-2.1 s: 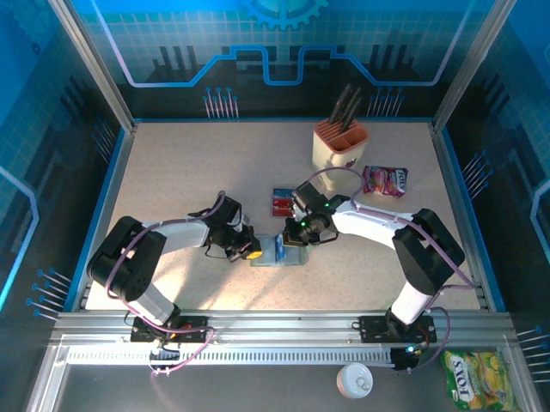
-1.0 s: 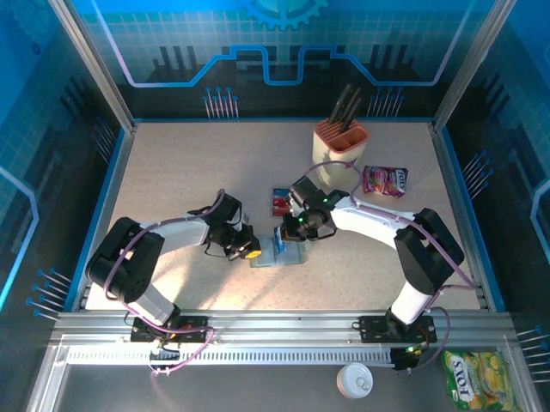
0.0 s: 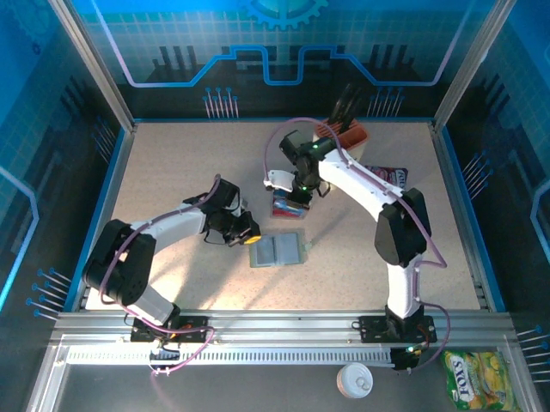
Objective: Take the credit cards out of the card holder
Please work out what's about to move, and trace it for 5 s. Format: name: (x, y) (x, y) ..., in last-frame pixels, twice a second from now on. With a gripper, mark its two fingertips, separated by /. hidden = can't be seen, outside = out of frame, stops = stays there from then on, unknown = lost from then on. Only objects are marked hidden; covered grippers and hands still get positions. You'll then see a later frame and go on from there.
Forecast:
blue credit card: (289, 207) (288, 202) (287, 196) (287, 193) (287, 193) (287, 193) (287, 193) hidden (287, 193) stops
robot's left gripper: (258, 238)/(260, 237) (258, 233)/(260, 231) (256, 229)/(258, 228) (256, 232)/(258, 230) (258, 229)/(260, 228) (259, 226)/(261, 225) (256, 236)/(258, 235) (253, 249)/(253, 249) stops
robot's right gripper: (292, 206)/(292, 205) (290, 187)/(290, 187) (291, 188)/(292, 185) (291, 188)/(293, 183) (294, 188)/(300, 183) (287, 204)/(294, 202) (277, 223)/(285, 222) (270, 241)/(277, 240) (266, 248)/(272, 248) stops

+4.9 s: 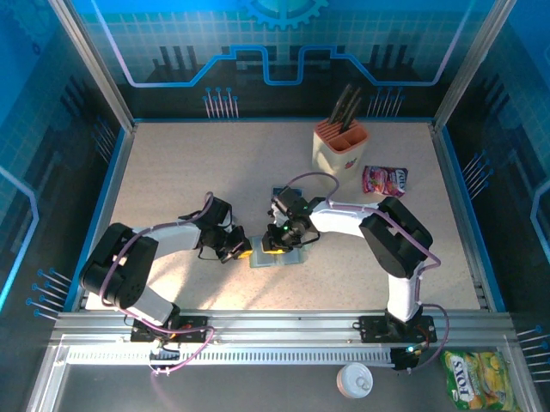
robot's left gripper: (251, 252)/(251, 252) (251, 252)/(251, 252) (251, 250)/(251, 250) (257, 248)/(260, 246) (258, 250)/(263, 247) (259, 249)/(264, 246) (259, 250)/(265, 246) (263, 248)/(267, 246) (264, 247)/(270, 243) stops
robot's right gripper: (265, 251)/(271, 252) (268, 251)/(274, 252) (271, 252)/(276, 253) (271, 252)/(276, 253) (272, 251)/(277, 252) (272, 251)/(277, 252) (273, 251)/(277, 252) (272, 251)/(276, 252) (272, 251)/(276, 252) (272, 250)/(277, 252) (276, 237)/(281, 239)

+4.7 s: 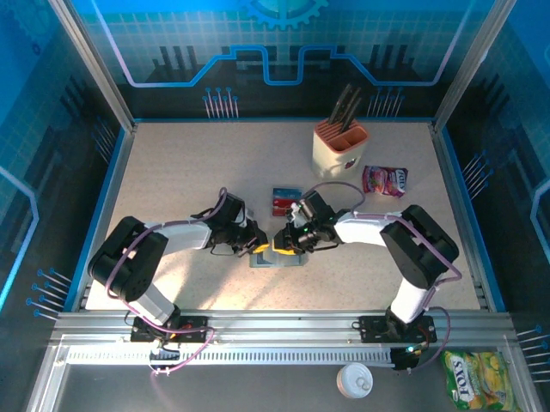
robot's left gripper: (267, 246)/(269, 245) (272, 242)/(276, 240) (285, 244)/(287, 243) (295, 245)/(297, 244) (291, 242)/(293, 241) (269, 239)/(271, 238) (261, 248)/(261, 248) (256, 252)/(257, 252) stops
robot's right gripper: (274, 248)/(280, 251) (282, 234)/(287, 236) (288, 231)/(294, 233) (293, 235)/(299, 237) (293, 234)/(299, 236) (281, 240)/(287, 242) (272, 246)/(278, 248) stops

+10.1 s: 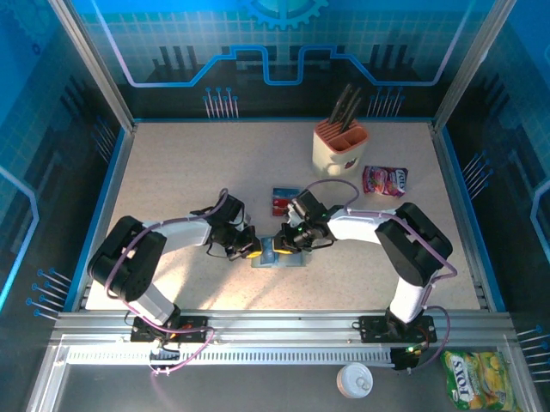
blue credit card: (270, 251) (274, 250) (277, 250) (279, 247) (284, 229) (291, 217) (293, 196) (291, 186) (288, 191) stops
robot's left gripper: (260, 253)/(260, 253) (260, 253)/(260, 253) (257, 252)/(257, 252) (256, 251)/(256, 251) (255, 250)/(257, 249) (256, 244)/(260, 242) (254, 240)/(258, 238) (252, 235)/(256, 233) (250, 234)/(255, 232) (228, 226)/(243, 217) (204, 218)/(227, 204)
robot's right gripper: (275, 249)/(278, 250) (277, 246)/(279, 247) (284, 247)/(286, 248) (284, 242)/(285, 242) (287, 225)/(288, 225) (295, 215)/(295, 215) (297, 192)/(297, 191) (293, 182)/(293, 182) (292, 187)/(293, 183) (305, 195)/(310, 184) (321, 205)/(342, 182)

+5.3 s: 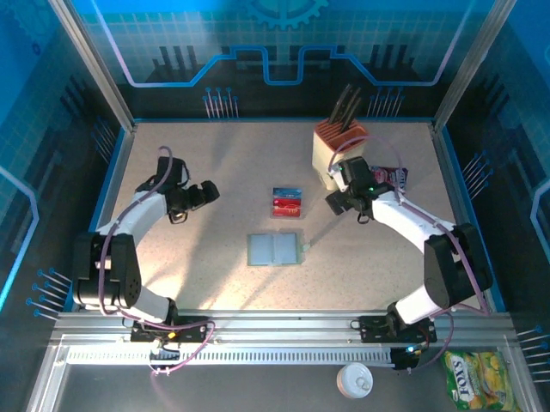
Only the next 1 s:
robot's left gripper: (189, 209)/(214, 196) (162, 209)/(190, 198) (166, 195)/(193, 188)
robot's right gripper: (337, 199)/(362, 182) (357, 198)/(386, 191) (364, 194)/(393, 192)

